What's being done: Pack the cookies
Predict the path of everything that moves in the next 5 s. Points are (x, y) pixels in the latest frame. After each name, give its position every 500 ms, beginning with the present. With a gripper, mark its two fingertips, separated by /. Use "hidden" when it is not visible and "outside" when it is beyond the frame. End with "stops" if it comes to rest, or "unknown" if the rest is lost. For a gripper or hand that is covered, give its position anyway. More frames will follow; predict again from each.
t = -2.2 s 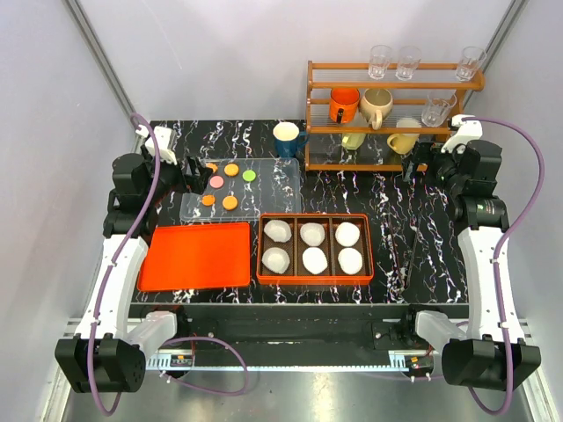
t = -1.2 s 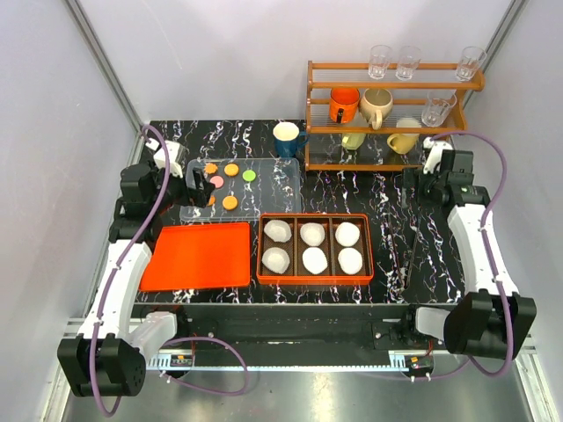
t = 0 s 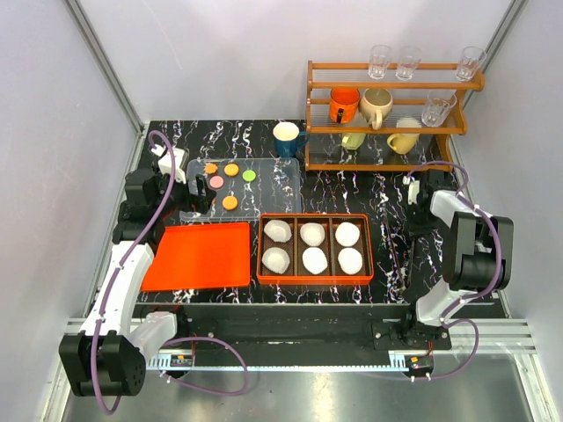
metal tongs: (400, 250) (406, 221) (392, 179) (359, 152) (333, 148) (322, 148) stops
robot's left gripper: (187, 184)/(215, 192) (191, 186)/(217, 193) (237, 183)/(257, 200) (286, 173)/(300, 196) (312, 176)/(321, 199) (321, 181)/(327, 200) (323, 182)/(328, 198) (324, 178)/(331, 196) stops
robot's right gripper: (413, 237)/(416, 237) (416, 216)/(416, 216) (409, 158)/(409, 158) (355, 139)/(355, 139) (325, 140)/(325, 140) (314, 138)/(314, 138) (312, 140)/(312, 140) (311, 143)/(311, 143) stops

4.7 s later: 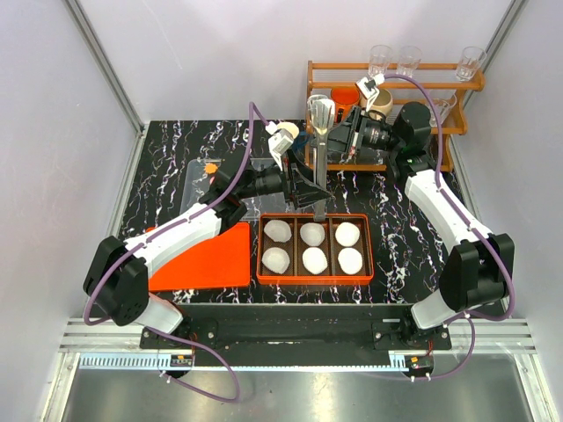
metal tongs: (320, 154) (320, 151) (318, 153) (318, 151) (314, 150) (304, 147) (261, 141) (219, 151) (212, 170) (206, 186) (203, 186)
robot's left gripper: (326, 180)/(332, 192) (325, 180)/(329, 188) (321, 182)/(325, 188) (313, 175)/(317, 182) (305, 171)/(310, 178) (291, 165)/(298, 172) (252, 159)/(263, 164) (207, 168)/(220, 171) (193, 189)/(206, 191) (192, 201)/(204, 203) (192, 199)/(203, 201)
robot's right gripper: (310, 143)/(310, 143) (310, 148)/(311, 147) (311, 146)/(313, 144) (322, 142)/(325, 140) (336, 148)/(339, 145) (339, 167)/(343, 163) (343, 176)/(350, 172) (346, 177)/(353, 173) (348, 180)/(357, 176) stops

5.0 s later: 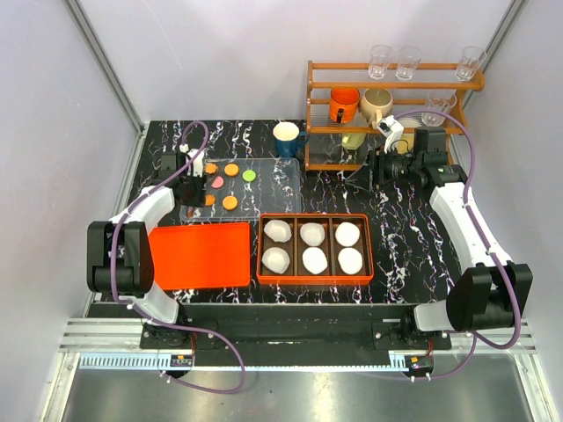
metal tongs: (202, 186) (201, 186) (197, 183) (203, 179) (238, 200) (249, 233) (247, 237) (246, 237) (246, 235) (236, 224) (220, 205)
orange flower-shaped cookie: (211, 168) (210, 168) (208, 164) (220, 156) (271, 184) (281, 222) (278, 229) (278, 231) stops
robot's left gripper: (192, 199)/(203, 201) (195, 198)/(203, 199) (193, 193)/(200, 194) (197, 190)/(204, 192) (224, 211)/(228, 216) (231, 240)/(234, 247) (228, 246)/(231, 252) (228, 243)/(232, 250) (228, 243)/(233, 252) (226, 237)/(231, 246) (207, 212)/(216, 219)

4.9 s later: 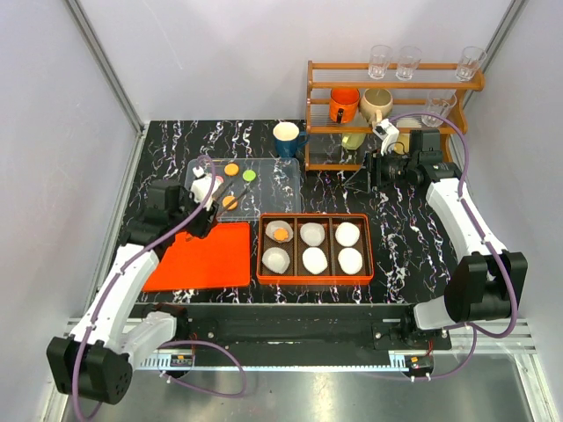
metal tongs: (220, 206) (224, 198) (229, 189) (230, 188) (232, 190) (232, 191) (232, 192) (232, 192) (232, 188) (243, 193) (268, 214)
green round cookie: (249, 176) (249, 176) (249, 176) (249, 176) (249, 176) (249, 176) (249, 175) (248, 176) (251, 174) (271, 180) (302, 206)
robot's left gripper: (208, 215)/(217, 222) (213, 209)/(222, 214) (216, 198)/(225, 203) (217, 197)/(226, 201) (217, 201)/(226, 205) (218, 204)/(226, 208) (219, 203)/(226, 207) (219, 204)/(225, 207) (218, 198)/(224, 201) (222, 200)/(228, 204) (258, 223)/(261, 230)
robot's right gripper: (347, 185)/(355, 181) (347, 185)/(355, 182) (346, 187)/(355, 184) (346, 187)/(355, 184) (346, 187)/(355, 184) (346, 187)/(355, 184) (346, 187)/(355, 184) (346, 188)/(355, 184) (346, 188)/(354, 185) (346, 188)/(354, 185) (357, 182)/(368, 180)

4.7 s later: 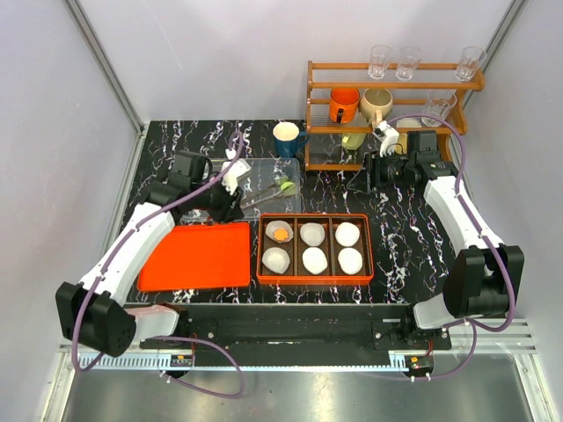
metal tongs: (253, 200) (282, 228) (311, 257) (314, 257) (317, 256) (317, 254) (318, 248) (286, 215) (242, 183) (221, 184) (216, 185)
green round cookie: (288, 187) (316, 223) (343, 260) (347, 260) stops
robot's left gripper: (239, 210)/(243, 215) (275, 241)/(277, 248) (289, 256)/(290, 264) (297, 254)/(298, 261) (299, 254)/(300, 261) (300, 251)/(301, 261) (300, 250)/(302, 260) (282, 214)/(286, 224) (214, 180)/(225, 185) (203, 192)/(214, 195) (205, 198)/(216, 200)
robot's right gripper: (349, 186)/(358, 184) (368, 178)/(380, 177) (374, 175)/(387, 174) stops

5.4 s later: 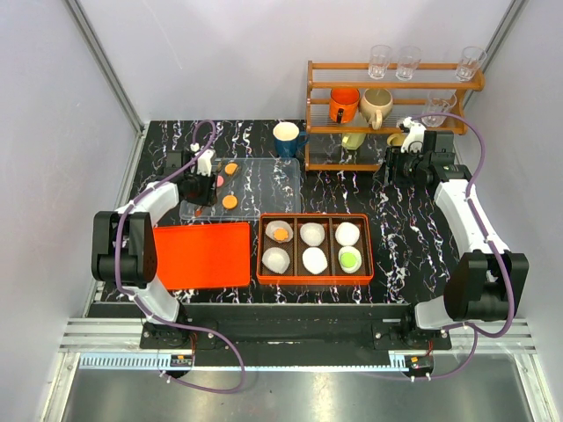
metal tongs: (217, 186) (217, 186) (216, 180) (249, 186) (289, 213) (309, 236) (314, 235) (314, 235) (314, 232) (281, 210) (218, 185)
orange round cookie: (231, 169) (231, 168) (233, 164) (277, 170) (324, 206) (342, 234) stops
robot's left gripper: (206, 199)/(216, 201) (207, 201)/(215, 202) (206, 193)/(213, 194) (229, 190)/(235, 194) (276, 223)/(280, 229) (292, 239)/(295, 245) (296, 237)/(299, 244) (296, 236)/(299, 245) (297, 234)/(301, 244) (275, 200)/(281, 208) (202, 194)/(213, 197)

